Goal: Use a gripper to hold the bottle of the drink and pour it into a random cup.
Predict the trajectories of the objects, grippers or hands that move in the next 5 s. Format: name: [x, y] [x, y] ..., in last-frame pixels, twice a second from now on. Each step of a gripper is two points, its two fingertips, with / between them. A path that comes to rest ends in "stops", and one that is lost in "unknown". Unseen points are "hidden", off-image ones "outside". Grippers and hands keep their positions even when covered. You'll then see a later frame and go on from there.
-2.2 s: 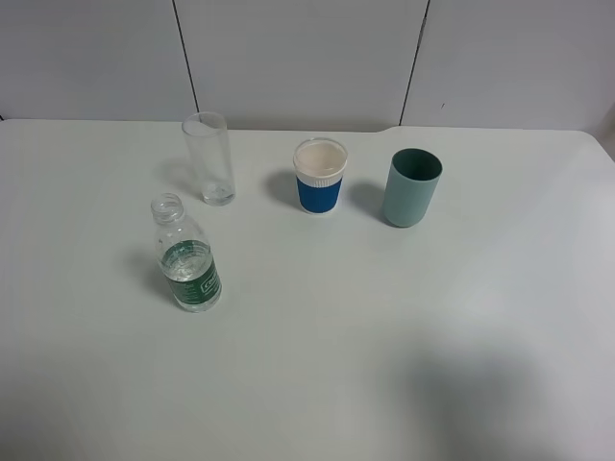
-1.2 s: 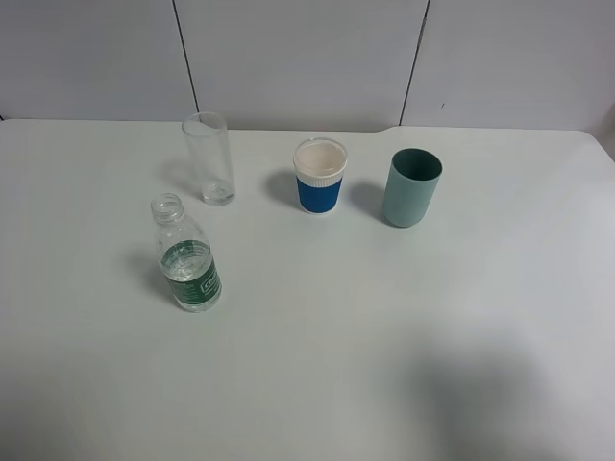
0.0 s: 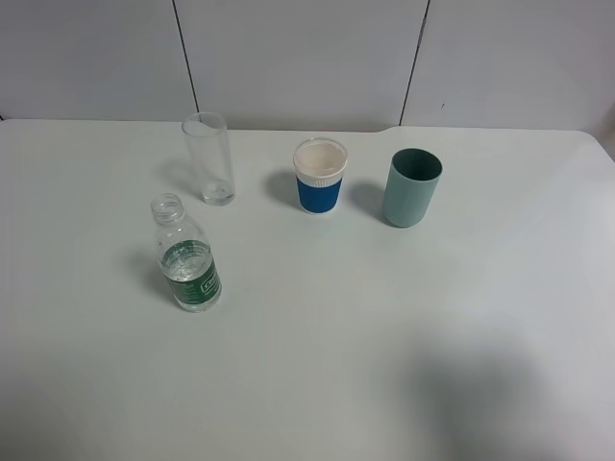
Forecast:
black robot gripper: outside outside outside outside outside outside [31, 278]/[0, 236] [53, 294]/[0, 247] [80, 318]/[16, 258] [121, 324]/[60, 269] [153, 316]/[93, 267]

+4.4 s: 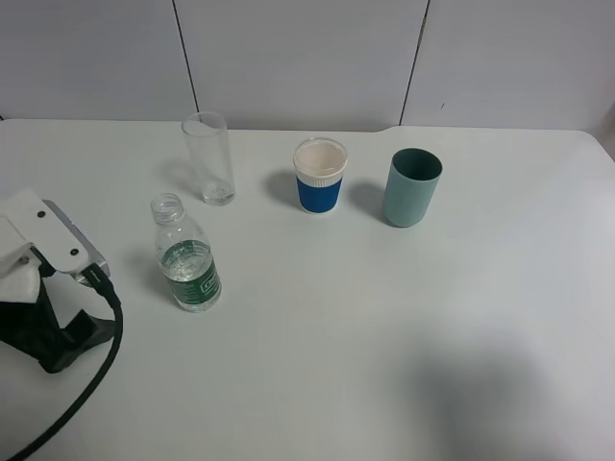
clear plastic water bottle with green label: [186, 256] [186, 256] [186, 256] [186, 256] [193, 248] stops
black robot gripper: [116, 325]/[56, 269] [151, 316]/[91, 267] [161, 314]/[97, 270] [172, 290]/[100, 268] [176, 260]/[102, 242] [168, 284]/[96, 263] [203, 317]/[144, 267] [217, 331]/[162, 285] [229, 303]/[171, 262] [241, 275]/[177, 240] [247, 264]/[184, 234]

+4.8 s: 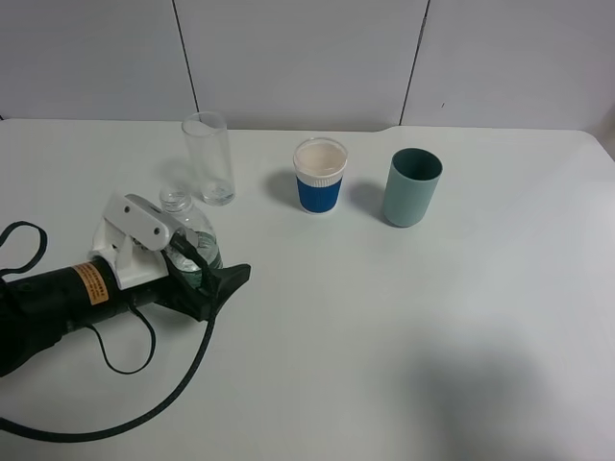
clear plastic water bottle with green label: [193, 248] [200, 249] [202, 251] [190, 216] [184, 170] [163, 128] [135, 108] [116, 98] [91, 81] [90, 61] [93, 61]
black robot gripper: [250, 267]/[181, 233] [242, 259]/[188, 234] [240, 256]/[190, 234] [233, 218]/[189, 201] [228, 167]/[186, 152] [205, 126]/[168, 106] [176, 119]/[154, 95] [156, 128]/[155, 103] [140, 118]/[133, 89] [143, 100]/[130, 69] [143, 108]/[132, 71]

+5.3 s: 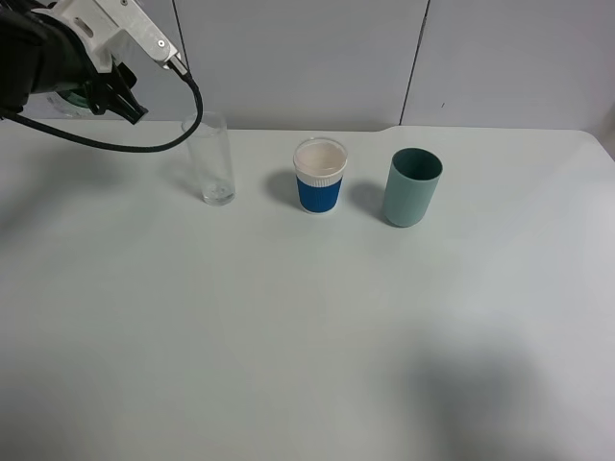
clear plastic water bottle with green label: [94, 63] [96, 65] [106, 79] [111, 90] [111, 88] [111, 84] [112, 78] [113, 75] [115, 72] [116, 69] [114, 66]
black robot gripper: [142, 117]/[133, 77] [140, 122]/[131, 82] [143, 146]/[142, 108] [146, 162]/[148, 125] [141, 160]/[145, 124] [137, 156]/[142, 120] [131, 152]/[138, 116] [130, 149]/[139, 113] [129, 145]/[140, 110] [128, 142]/[140, 108] [125, 140]/[137, 106]

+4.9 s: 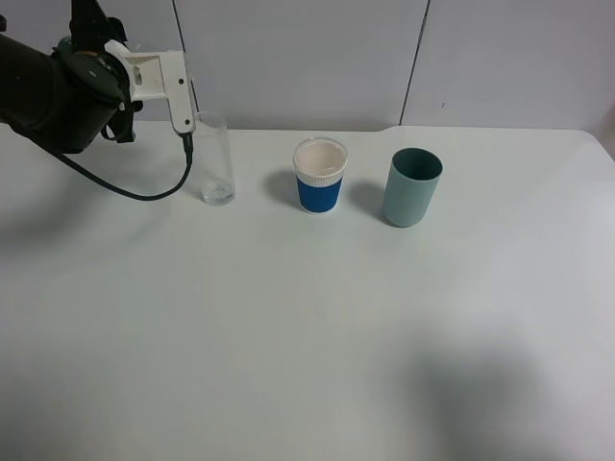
clear plastic water bottle with green label: [114, 67] [112, 63] [112, 62] [112, 61] [111, 61] [111, 60] [111, 60] [110, 58] [109, 57] stops
black robot gripper: [126, 140]/[137, 107] [123, 138]/[135, 104] [123, 137]/[135, 104] [122, 137]/[135, 104] [120, 136]/[133, 104] [118, 136]/[131, 104] [116, 136]/[130, 104] [114, 135]/[128, 102] [112, 134]/[127, 101] stops

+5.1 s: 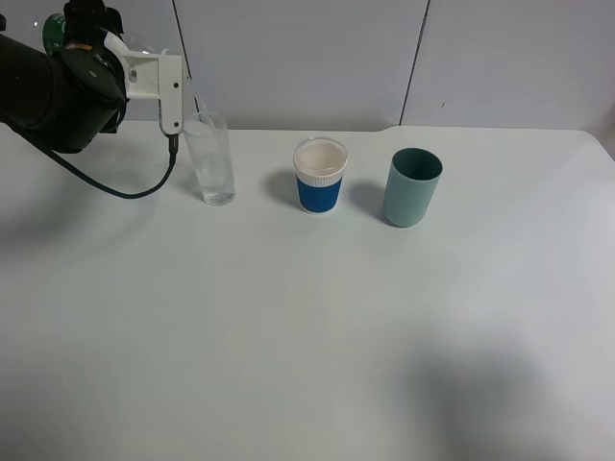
clear plastic water bottle with green label: [107, 54] [105, 53] [103, 50] [103, 49] [105, 46] [107, 42] [108, 40] [109, 38] [112, 33] [122, 20] [121, 12]
black robot gripper: [109, 133]/[123, 100] [106, 131]/[121, 99] [103, 130]/[118, 97] [102, 129]/[118, 96] [101, 126]/[117, 94] [100, 121]/[118, 90] [98, 119]/[117, 88] [97, 117]/[116, 86] [96, 112]/[117, 81] [97, 98]/[121, 68] [93, 90]/[117, 61]

